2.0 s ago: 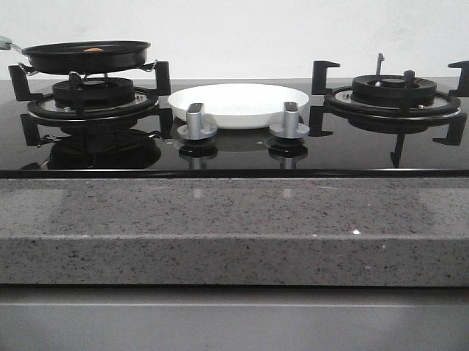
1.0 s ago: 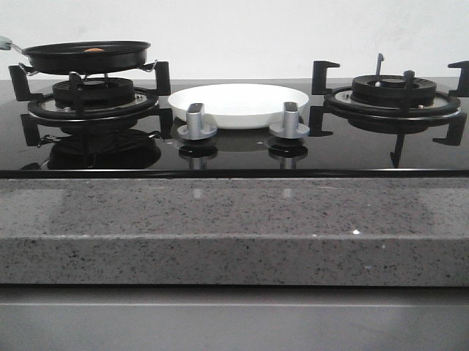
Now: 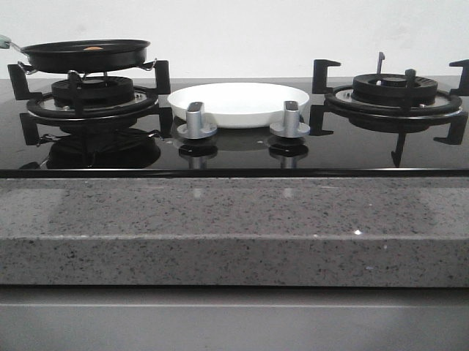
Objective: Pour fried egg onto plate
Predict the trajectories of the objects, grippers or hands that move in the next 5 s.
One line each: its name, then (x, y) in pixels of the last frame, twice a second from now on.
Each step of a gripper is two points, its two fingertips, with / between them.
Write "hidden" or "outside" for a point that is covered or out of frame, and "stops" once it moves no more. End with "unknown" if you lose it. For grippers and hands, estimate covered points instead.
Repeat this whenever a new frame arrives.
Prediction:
white plate: (239, 105) (239, 105) (239, 105) (239, 105) (239, 105) (239, 105) (240, 105) (241, 105) (248, 88) (256, 54) (266, 80)
robot's right gripper: outside outside outside outside outside/(451, 4) (321, 41)/(349, 43) (293, 81)/(315, 82) (294, 94)/(307, 95) (298, 83)/(299, 83) (315, 17)/(316, 17) (337, 64)/(339, 64)

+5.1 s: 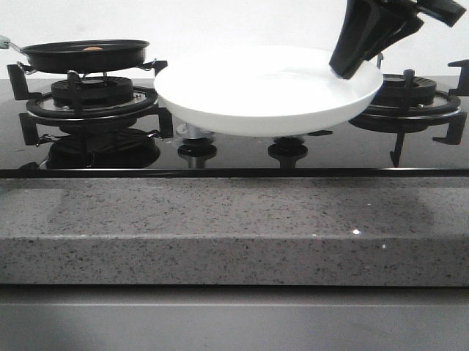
white plate: (268, 91) (259, 75) (259, 75) (259, 75) (259, 75) (259, 75) (259, 75) (259, 75) (259, 75) (259, 78) (260, 80)
black frying pan: (86, 57) (86, 57) (86, 57) (86, 57) (86, 57) (86, 56) (86, 55) hidden (178, 1) (203, 9) (220, 12)
fried egg: (93, 52) (93, 52) (93, 52) (93, 52) (93, 52) (93, 52) hidden hidden hidden hidden (224, 32)
robot's right gripper: (342, 63)/(343, 64) (335, 52)/(337, 53) stops

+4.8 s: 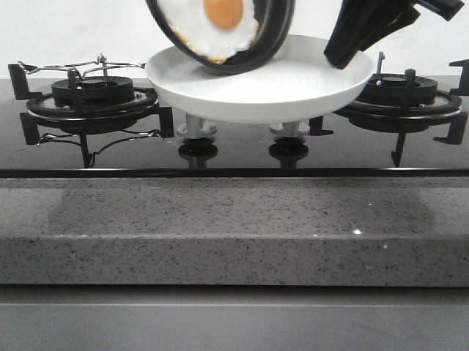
black frying pan: (220, 15) (219, 8) (218, 2) (216, 0) hidden (86, 37) (82, 52) (83, 55) stops
fried egg: (211, 19) (243, 52) (263, 72) stops

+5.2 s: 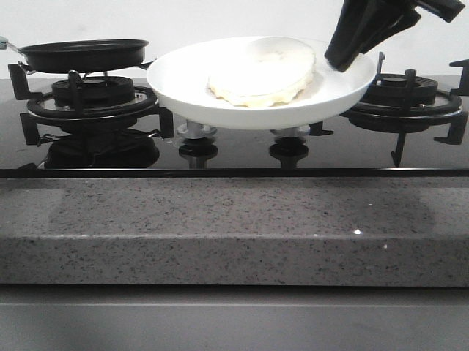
white plate: (262, 83) (262, 83) (255, 63) (249, 60) (246, 99) (245, 106) stops
fried egg: (262, 73) (262, 73) (258, 54) (250, 55) (248, 93) (248, 100) stops
robot's right gripper: (337, 56)/(338, 56) (337, 56)/(338, 56) (335, 55)/(336, 55) (311, 45)/(312, 45) (303, 78)/(310, 80) (324, 54)/(324, 54) (380, 2)/(380, 2) outside outside stops

